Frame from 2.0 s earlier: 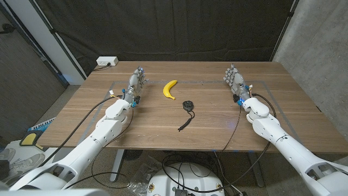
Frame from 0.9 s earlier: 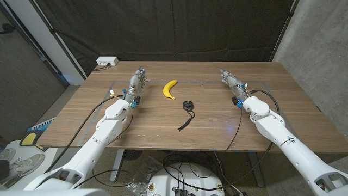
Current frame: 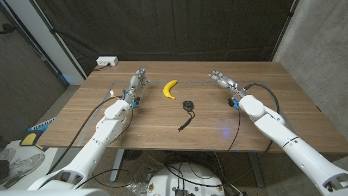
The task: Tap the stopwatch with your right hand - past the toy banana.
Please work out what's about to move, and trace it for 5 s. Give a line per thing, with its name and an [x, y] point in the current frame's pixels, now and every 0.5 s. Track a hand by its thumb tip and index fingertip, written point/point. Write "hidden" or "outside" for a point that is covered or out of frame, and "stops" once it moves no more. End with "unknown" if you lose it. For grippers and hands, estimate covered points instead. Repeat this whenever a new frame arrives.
right robot hand: [209, 75]/[213, 71] [202, 79]/[208, 73] [198, 84]/[205, 75] [194, 88]/[201, 78] [192, 92]/[199, 81] [191, 96]/[197, 83] [190, 100]/[196, 86] [189, 104]/[195, 89] [189, 106]/[194, 92] [190, 109]/[193, 96] [189, 111]/[192, 98]

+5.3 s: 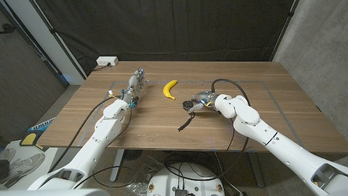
right robot hand: [188, 112]/[191, 100] [188, 112]/[191, 100] [188, 112]/[191, 100] [188, 112]/[190, 101] [187, 113]/[189, 100] [186, 111]/[188, 99] [185, 110]/[187, 99] [184, 111]/[186, 99] stops

